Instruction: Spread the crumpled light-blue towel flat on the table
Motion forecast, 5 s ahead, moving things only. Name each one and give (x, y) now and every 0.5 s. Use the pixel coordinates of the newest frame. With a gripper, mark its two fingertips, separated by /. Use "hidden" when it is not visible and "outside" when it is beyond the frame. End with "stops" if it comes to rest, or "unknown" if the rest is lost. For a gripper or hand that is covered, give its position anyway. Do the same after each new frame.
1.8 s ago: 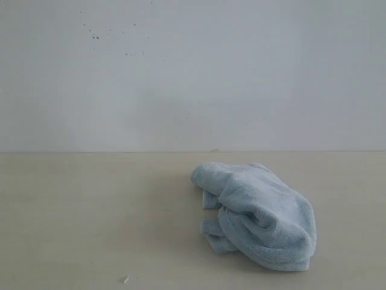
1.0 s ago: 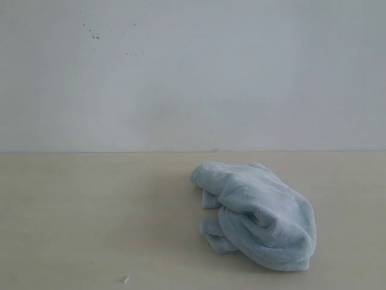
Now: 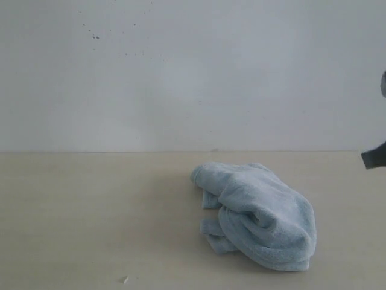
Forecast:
light-blue towel: (259, 215) (259, 215) (259, 213) (259, 211) (262, 214) (273, 225) (277, 224) (283, 200) (282, 215) (260, 230) (221, 232)
robot's left gripper: outside outside outside outside outside outside outside outside outside outside outside/(0, 186)
robot's right gripper: outside (262, 268)/(263, 267) (244, 252)/(261, 232) (264, 247)/(275, 236) (273, 227)/(274, 226) (282, 175)/(283, 174) (278, 173)/(279, 173) (296, 94)/(298, 94) (277, 139)/(278, 139) (228, 143)/(229, 142) (255, 145)/(256, 144)

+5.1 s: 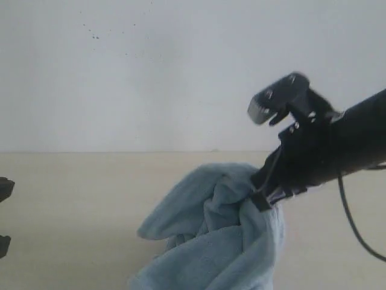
light-blue towel: (216, 236) (228, 242) (228, 242) (228, 242) (229, 243) (284, 231) (308, 241) (308, 251) stops
robot's left gripper: (7, 188)/(10, 189) (65, 204)/(67, 206) (78, 218)/(80, 219) (79, 209)/(81, 211) (79, 209)/(81, 210) (79, 213)/(81, 214) (77, 226)/(79, 228) (78, 223)/(80, 225) (78, 222)/(80, 224) (78, 222)/(80, 224) (78, 218)/(80, 220)
robot's right gripper: (255, 182)/(256, 181) (309, 212)/(338, 198) (229, 190)/(259, 164) (187, 186)/(214, 162) (188, 224)/(205, 201) (230, 148)/(231, 148) outside (374, 193)/outside (274, 147)/(303, 158) (307, 174)/(341, 163) (295, 196)/(326, 185)

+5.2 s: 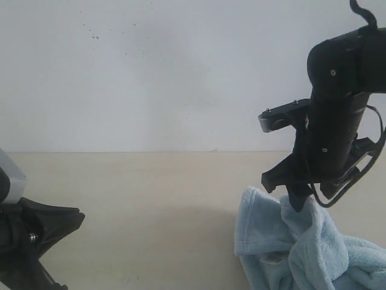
light-blue towel: (308, 251) (286, 252) (261, 262) (255, 273) (256, 274) (256, 275) (251, 273) (246, 271) (241, 267) (234, 262) (226, 257)
robot's left gripper: (78, 218)/(80, 220) (79, 215)/(81, 217) (79, 214)/(81, 216) (105, 266)/(106, 270) (147, 276)/outside outside outside outside (155, 289)/outside (145, 274)/(146, 278) (129, 223)/(131, 227)
robot's right gripper: (294, 208)/(325, 196) (197, 190)/(198, 190) outside outside outside outside outside outside (265, 259)/(288, 233) (351, 267)/(384, 263) outside

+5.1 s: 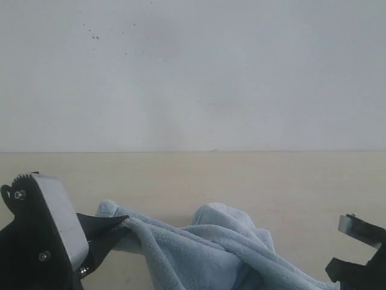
light-blue towel: (224, 256) (224, 256) (224, 256) (224, 256) (224, 256) (224, 256) (224, 256) (209, 230) (184, 187) (193, 211) (199, 248)
robot's left gripper: (129, 223)/(131, 227) (129, 223)/(131, 227) (129, 223)/(131, 227) (129, 223)/(131, 227) (129, 223)/(131, 227) (129, 223)/(131, 227) (129, 223)/(131, 227) (119, 206)/(121, 209) outside outside outside
robot's right gripper: outside outside (293, 281)/(313, 280) (333, 267)/(351, 249) outside outside outside (362, 267)/(362, 267) outside outside (381, 123)/(381, 122)

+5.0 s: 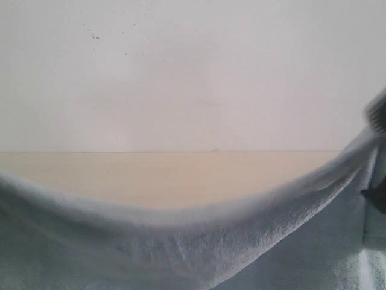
light-blue towel: (199, 248) (186, 155) (192, 155) (195, 153) (197, 183) (201, 216) (210, 253) stops
robot's left gripper: outside (8, 72)/(12, 73) (51, 100)/(54, 101) (53, 38)/(56, 39) (69, 107)/(71, 107) (41, 198)/(43, 199) (31, 283)/(33, 286) (10, 254)/(49, 286) (46, 248)/(54, 250) (108, 274)/(110, 275) (121, 275)/(123, 276)
robot's right gripper: (381, 123)/(381, 122) outside (380, 88)/(381, 88) (375, 77)/(375, 77) (383, 112)/(383, 112) outside outside (351, 289)/(384, 280) (330, 168)/(363, 168) (286, 187)/(318, 184) (279, 189)/(301, 185)

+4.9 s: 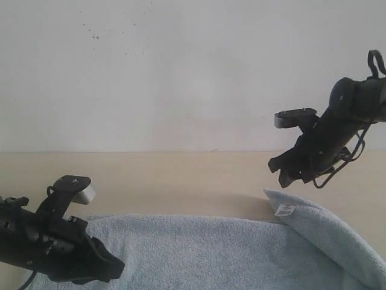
robot's left gripper: (120, 271)/(122, 272) (122, 274)/(124, 275) (121, 280)/(123, 282) (118, 279)/(120, 280) (120, 281)/(122, 283) (106, 237)/(107, 238) (76, 225)/(77, 226) (78, 226)/(80, 228) (79, 226)/(80, 228) (79, 226)/(80, 228) (81, 222)/(83, 223)
robot's right gripper: (281, 185)/(303, 181) (261, 198)/(281, 193) (304, 207)/(304, 207) outside (376, 202)/outside (356, 157)/outside outside outside outside (328, 274)/(330, 275) (307, 262)/(309, 262)

